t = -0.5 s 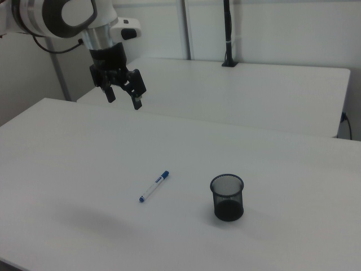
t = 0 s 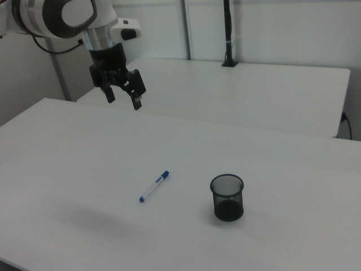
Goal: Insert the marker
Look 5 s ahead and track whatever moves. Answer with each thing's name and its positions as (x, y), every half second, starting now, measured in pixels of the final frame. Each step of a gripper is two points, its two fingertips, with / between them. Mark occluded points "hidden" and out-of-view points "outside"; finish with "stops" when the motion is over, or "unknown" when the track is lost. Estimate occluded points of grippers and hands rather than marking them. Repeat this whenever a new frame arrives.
blue and white marker: (154, 186) (154, 186) (154, 186) (154, 186) (154, 186) (161, 170) (168, 154) (195, 160) (222, 166) (236, 173) (232, 182)
black robot gripper: (111, 102)/(138, 108) (128, 127)/(154, 132) (144, 152)/(170, 155) (152, 163)/(173, 168) (157, 170)/(173, 176) (168, 156)/(178, 159) (179, 141)/(184, 142) (205, 144)/(209, 146) (230, 147)/(234, 150) (236, 144)/(243, 149) (215, 133)/(229, 140)

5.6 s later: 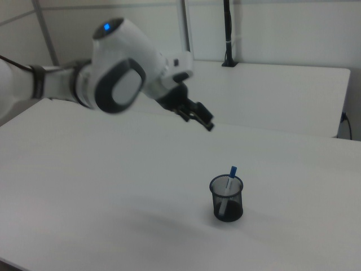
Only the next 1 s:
black robot gripper: (188, 120)/(211, 129) (157, 114)/(181, 122) (125, 107)/(150, 114)

